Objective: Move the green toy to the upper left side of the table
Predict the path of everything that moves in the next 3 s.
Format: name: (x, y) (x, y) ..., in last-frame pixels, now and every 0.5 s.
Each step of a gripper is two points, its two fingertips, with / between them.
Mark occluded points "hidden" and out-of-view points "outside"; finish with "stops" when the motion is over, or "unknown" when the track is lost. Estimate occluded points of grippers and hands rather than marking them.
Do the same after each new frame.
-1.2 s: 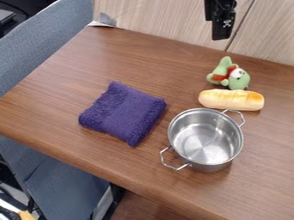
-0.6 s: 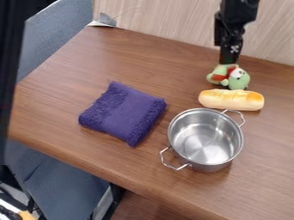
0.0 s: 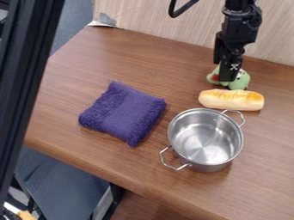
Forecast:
green plush toy: (229, 75) (231, 76) (227, 73) (189, 55) (142, 37) (112, 32) (108, 38)
black robot gripper: (226, 81)/(219, 63) (225, 82)/(218, 67) (220, 80)/(215, 67) (184, 62)/(177, 50) (139, 44)/(130, 34) (110, 39)/(100, 31) (106, 45)/(95, 38)

